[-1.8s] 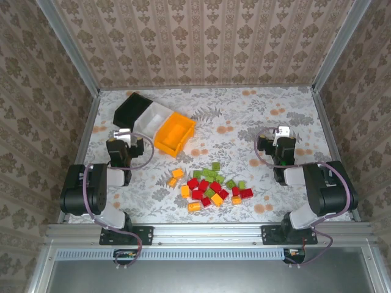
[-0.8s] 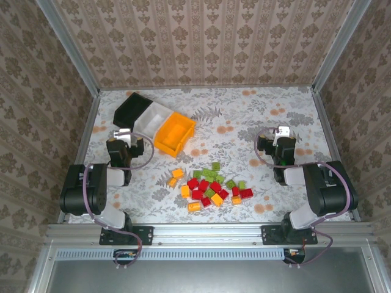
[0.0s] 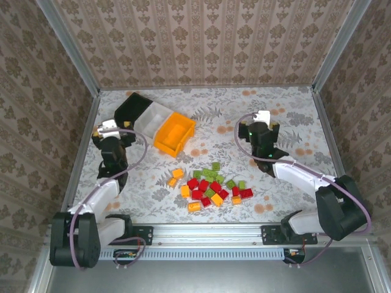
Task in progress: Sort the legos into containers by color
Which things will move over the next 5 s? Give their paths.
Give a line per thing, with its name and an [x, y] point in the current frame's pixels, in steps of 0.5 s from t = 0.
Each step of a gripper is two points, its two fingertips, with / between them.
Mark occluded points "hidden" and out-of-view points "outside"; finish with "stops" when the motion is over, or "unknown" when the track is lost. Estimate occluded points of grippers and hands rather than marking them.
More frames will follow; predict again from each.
black, white and orange three-bin container: [154, 124] [154, 124] [154, 124] [160, 131] [183, 136] [200, 139] [200, 142] stops
robot's left gripper: [101, 130]/[124, 123] [94, 147]/[104, 130] [109, 141]/[118, 128] [122, 141]/[133, 129] [134, 139]/[148, 129] [138, 143]/[153, 134] [140, 144]/[157, 134] [145, 146]/[162, 138] [147, 153]/[164, 145] stops
robot's right gripper: [247, 122]/[271, 123] [209, 122]/[229, 129] [182, 129]/[196, 135] [196, 133]/[198, 134] [232, 129]/[234, 129] [237, 133]/[239, 133] [235, 136]/[245, 136] [235, 152]/[250, 153] [237, 176]/[249, 177] [239, 183]/[246, 183] [234, 156]/[238, 157]

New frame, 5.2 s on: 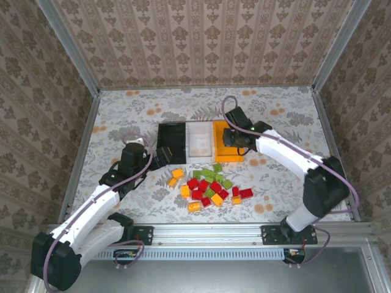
orange lego brick: [172, 182] [172, 182] hidden hidden hidden hidden hidden hidden [209, 148] stops
long red lego brick: [246, 193] [246, 193] [246, 193] [246, 193] [246, 193] [246, 193] [246, 193] [246, 193] hidden hidden [249, 186]
robot's left gripper: [149, 159]/[167, 152] [157, 169]/[174, 167] [162, 181]/[178, 183] [166, 179]/[176, 182] [170, 179]/[176, 180] [197, 141]/[203, 142] [201, 140]/[214, 142] [200, 140]/[221, 145] [179, 157]/[200, 160] [176, 157]/[196, 159] [170, 157]/[191, 158]
robot's right gripper: [228, 138]/[233, 139] [222, 131]/[235, 133] [226, 135]/[239, 137] [227, 134]/[241, 137] [229, 137]/[243, 140] [237, 148]/[251, 152] [245, 163]/[259, 167] [244, 186]/[258, 187] [244, 195]/[259, 196] [250, 185]/[265, 188] [247, 185]/[261, 186]

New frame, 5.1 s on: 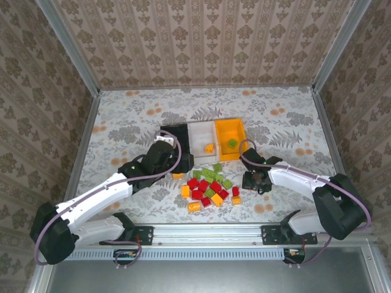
orange lego brick: [177, 173] [177, 173] [177, 173] [177, 173] hidden hidden hidden hidden [199, 135] stops
long red lego brick: [249, 186] hidden hidden [172, 153] [172, 153] hidden hidden [173, 154] hidden [173, 154] [173, 154]
robot's left gripper: [169, 157]/[190, 158] [153, 161]/[174, 160] [147, 172]/[167, 169] [159, 175]/[176, 175] [169, 174]/[184, 174] [172, 172]/[181, 172] [185, 159]/[194, 160] [200, 139]/[213, 139] [200, 135]/[220, 137] [175, 157]/[196, 159] [163, 160]/[185, 159]
robot's right gripper: [248, 185]/[260, 186] [219, 160]/[229, 159] [169, 143]/[178, 141] [169, 140]/[183, 139] [199, 140]/[214, 140] [212, 145]/[227, 146] [227, 152]/[241, 154] [235, 164]/[249, 167] [236, 180]/[249, 182] [231, 188]/[242, 189] [235, 189]/[240, 189]

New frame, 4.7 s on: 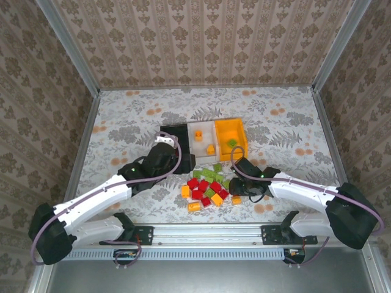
robot's left gripper: [170, 157]/[191, 158] [161, 159]/[182, 158] [143, 169]/[164, 165] [141, 178]/[161, 174] [162, 184]/[181, 185] [174, 189]/[191, 194] [175, 188]/[188, 191] [176, 188]/[185, 191] [175, 189]/[184, 191] [187, 166]/[194, 168] [205, 140]/[212, 141]
robot's right gripper: [233, 189]/[241, 189] [235, 188]/[240, 188] [192, 156]/[196, 155] [169, 144]/[178, 142] [182, 145]/[195, 144] [204, 150]/[218, 150] [208, 146]/[222, 147] [209, 146]/[222, 147] [213, 148]/[227, 149] [224, 148]/[238, 151] [234, 160]/[247, 163]

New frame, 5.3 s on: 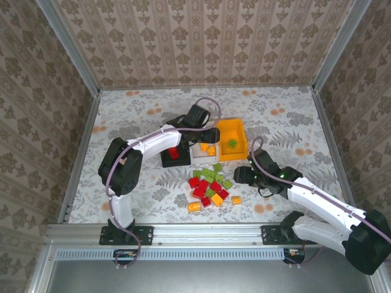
orange lego brick: [236, 200] hidden hidden hidden hidden [198, 152] stops
robot's left gripper: [203, 136]/[216, 136] [197, 135]/[217, 139] [168, 162]/[188, 164] [160, 172]/[180, 174] [158, 180]/[178, 180] [170, 186]/[189, 190] [185, 178]/[200, 182] [175, 179]/[191, 181] [178, 181]/[187, 183] [175, 163]/[184, 163] [173, 144]/[182, 144]
robot's right gripper: [237, 175]/[251, 177] [234, 199]/[247, 198] [232, 203]/[243, 201] [224, 186]/[230, 185] [206, 143]/[212, 143] [201, 140]/[214, 141] [213, 149]/[226, 151] [215, 148]/[229, 149] [216, 148]/[230, 149] [219, 151]/[232, 152] [224, 154]/[237, 156]

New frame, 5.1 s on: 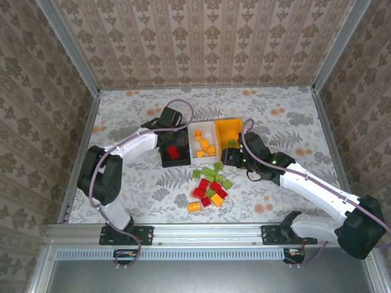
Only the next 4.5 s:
robot's left gripper: [173, 139]/[183, 140] [174, 133]/[186, 134] [170, 140]/[191, 143] [161, 162]/[181, 162] [160, 164]/[180, 163] [158, 164]/[178, 163] [157, 164]/[178, 163] [157, 169]/[177, 169] [168, 180]/[187, 184] [183, 192]/[199, 203]
robot's right gripper: [224, 155]/[238, 157] [226, 154]/[240, 156] [223, 182]/[236, 181] [217, 205]/[228, 200] [213, 202]/[224, 197] [213, 202]/[222, 197] [218, 199]/[224, 195] [210, 157]/[217, 155] [199, 141]/[211, 140] [204, 142]/[218, 142]

